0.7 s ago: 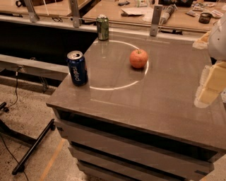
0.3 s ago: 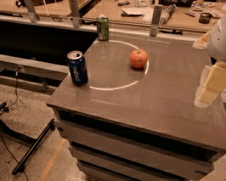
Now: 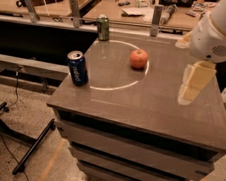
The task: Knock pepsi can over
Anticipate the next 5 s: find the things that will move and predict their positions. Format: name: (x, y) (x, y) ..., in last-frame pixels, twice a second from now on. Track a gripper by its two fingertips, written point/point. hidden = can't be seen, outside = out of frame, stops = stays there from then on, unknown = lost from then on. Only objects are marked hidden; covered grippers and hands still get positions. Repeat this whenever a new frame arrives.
blue pepsi can: (77, 68) (77, 68) (77, 68) (77, 68) (77, 68) (77, 68) (77, 68) (76, 70) (74, 69) (73, 64) (73, 53)
robot gripper: (183, 102)/(177, 45) (144, 98)/(138, 47) (111, 94)/(107, 48) (85, 90)/(83, 49) (77, 86)/(77, 47) (75, 83)/(77, 44) (74, 81)/(75, 48) (72, 76)/(73, 55) (71, 73)/(71, 56) (69, 68)/(69, 51) (69, 57)/(69, 40)

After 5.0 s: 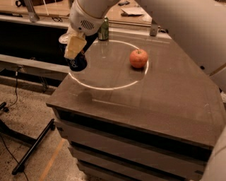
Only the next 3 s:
blue pepsi can: (73, 53) (90, 55) (104, 60) (115, 66) (124, 72) (125, 79) (121, 85)
robot gripper: (69, 57)/(69, 40) (85, 59)/(85, 42) (98, 63)/(98, 47) (108, 69)/(109, 53) (117, 75)/(117, 58) (119, 82)/(120, 63) (117, 92)/(119, 65)

